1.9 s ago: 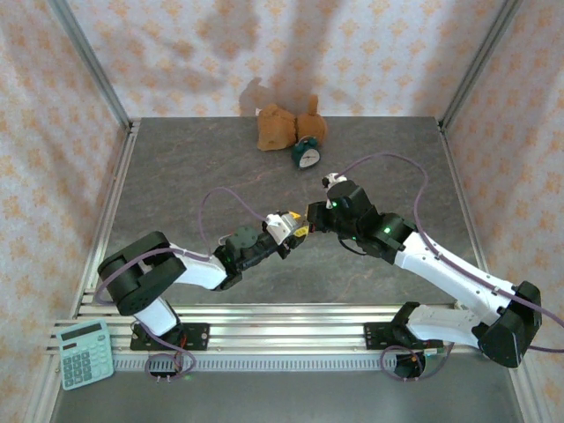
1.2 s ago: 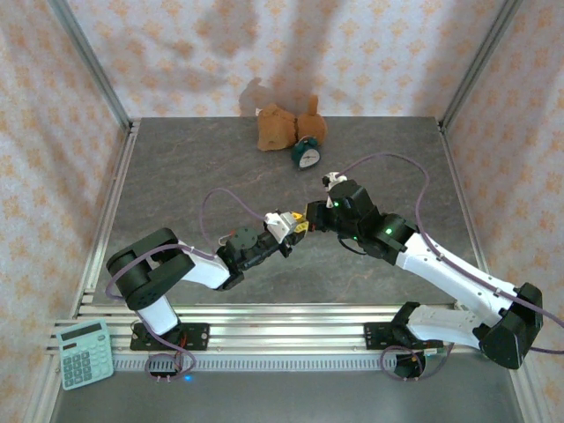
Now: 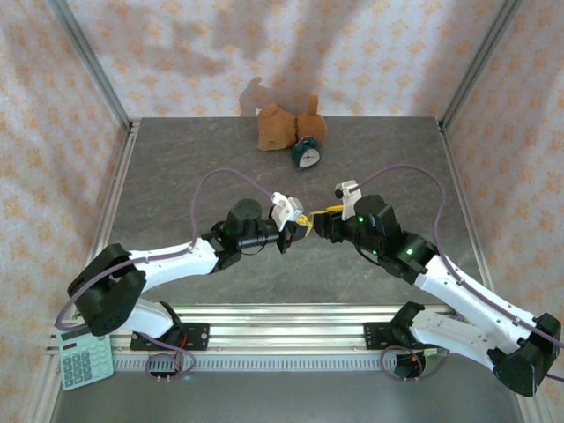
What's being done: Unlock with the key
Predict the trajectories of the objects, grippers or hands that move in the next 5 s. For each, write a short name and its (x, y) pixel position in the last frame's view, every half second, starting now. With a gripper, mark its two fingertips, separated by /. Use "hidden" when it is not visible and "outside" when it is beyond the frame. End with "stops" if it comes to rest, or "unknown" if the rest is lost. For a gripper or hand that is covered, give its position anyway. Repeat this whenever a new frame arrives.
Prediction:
small metal key: (311, 218) (303, 228) (301, 231) (302, 233) (305, 229) (310, 224) stops
robot's left gripper: (312, 224)/(312, 224) (301, 235)/(301, 236) (303, 240)/(303, 240) (303, 240)/(303, 241) (299, 230)/(304, 238) (233, 196)/(255, 200) (214, 212)/(241, 215) (228, 226)/(252, 226) (231, 238)/(253, 238) (226, 232)/(248, 235) (229, 237)/(246, 241)
robot's right gripper: (315, 214)/(327, 210) (309, 219)/(316, 216) (301, 223)/(305, 221) (302, 227)/(303, 226) (306, 221)/(307, 220) (317, 214)/(318, 214) stops

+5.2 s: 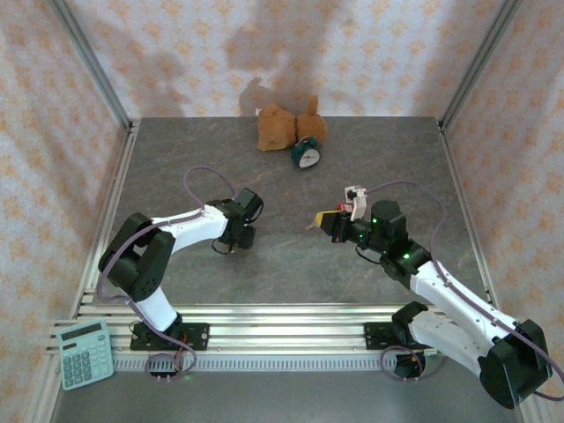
red padlock: hidden hidden hidden (241, 239) (242, 238) (243, 238) (259, 234) hidden (293, 240) stops
robot's left gripper: (232, 236)/(245, 240) (233, 236)/(249, 239) (237, 235)/(250, 238) (236, 233)/(250, 238) (238, 234)/(251, 239) (240, 235)/(250, 239) (250, 234)/(260, 238) (280, 239)/(288, 247) (293, 237)/(300, 246) stops

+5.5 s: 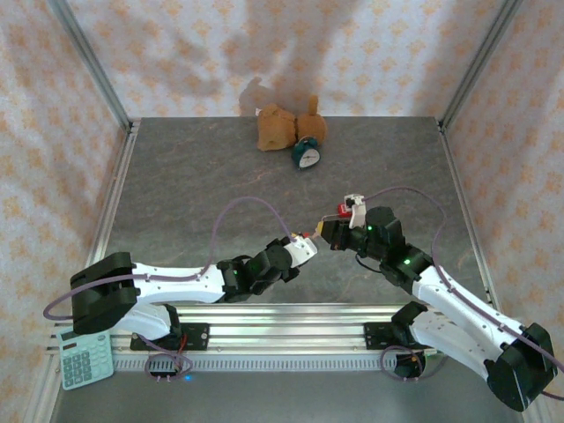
red padlock: (299, 241) (298, 241) hidden (297, 250) (298, 252) (298, 252) (298, 251) (297, 252) (297, 253) (296, 249) (295, 240)
small metal key: (316, 235) (314, 235) (313, 235) (313, 236) (312, 238) (312, 239) (312, 240) (309, 242) (308, 244) (307, 239) (307, 227)
robot's right gripper: (320, 225)/(321, 224) (318, 224)/(319, 224) (316, 227)/(317, 226) (315, 225)/(316, 225) (312, 229)/(313, 229) (313, 230)/(314, 230) (313, 231)/(314, 230) (309, 232)/(310, 232) (305, 236)/(306, 235) (304, 235)/(309, 233) (316, 228)/(327, 226)

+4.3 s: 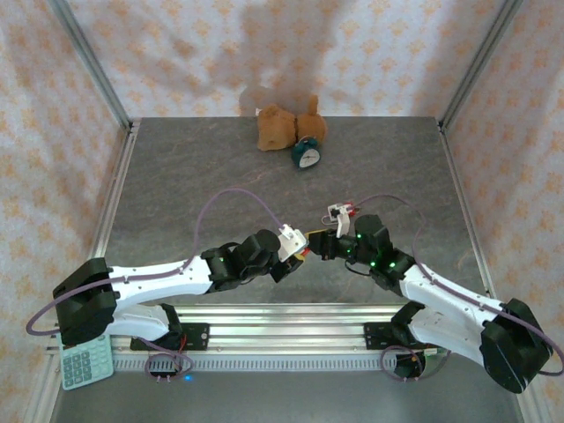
red padlock: (296, 253) (295, 243) (292, 232) (289, 228) (290, 234) (291, 240) stops
small metal key: (308, 244) (307, 232) (308, 226) (308, 228) (310, 235) (311, 240) (310, 240) (310, 240) hidden hidden (312, 241)
robot's left gripper: (295, 246)/(301, 255) (294, 235)/(300, 243) (287, 230)/(294, 238) (289, 226)/(292, 234) (291, 234)/(291, 240) (292, 237)/(292, 242) stops
robot's right gripper: (304, 237)/(307, 236) (311, 230)/(320, 228) (332, 219)/(346, 220) (339, 218)/(353, 221) (326, 229)/(340, 229) (316, 239)/(330, 238) (311, 238)/(325, 237) (312, 234)/(328, 233) (313, 234)/(328, 233) (311, 232)/(326, 232) (318, 213)/(333, 219)

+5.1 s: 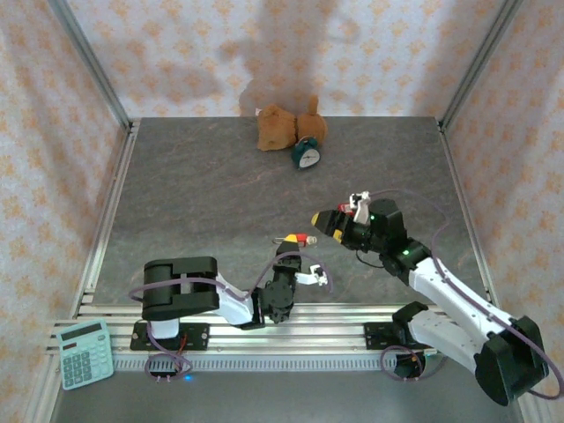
red padlock: (293, 240) (298, 237) (302, 237) (304, 236) (305, 234) (308, 234) (310, 236) stops
robot's left gripper: (294, 237)/(294, 242) (300, 234)/(301, 239) (306, 233)/(307, 238) (306, 234)/(307, 239) (291, 234)/(297, 247) (251, 200)/(269, 219) (289, 237)/(294, 252) (298, 238)/(300, 246) (298, 237)/(301, 243) (295, 229)/(300, 242) (299, 239)/(300, 242)
robot's right gripper: (314, 220)/(328, 229) (310, 228)/(318, 241) (311, 230)/(316, 238) (313, 232)/(315, 237) (314, 228)/(317, 233) (316, 228)/(320, 232) (319, 231)/(323, 234) stops

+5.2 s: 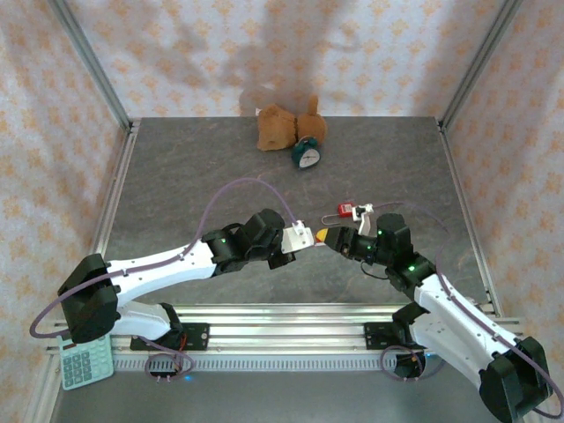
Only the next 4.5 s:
robot's left gripper: (299, 241)/(299, 242) (289, 236)/(291, 241) (295, 225)/(305, 252) (310, 237)/(314, 253) (311, 242)/(312, 247) (305, 237)/(306, 241) (315, 234)/(315, 236) (315, 229)/(315, 231) (319, 232)/(319, 234) (313, 230)/(315, 242)
robot's right gripper: (321, 235)/(325, 237) (323, 235)/(328, 237) (319, 237)/(323, 240) (316, 240)/(321, 242) (316, 239)/(321, 242) (332, 224)/(344, 236) (330, 222)/(339, 237) (326, 222)/(334, 235) (325, 226)/(328, 231) (325, 226)/(327, 229)

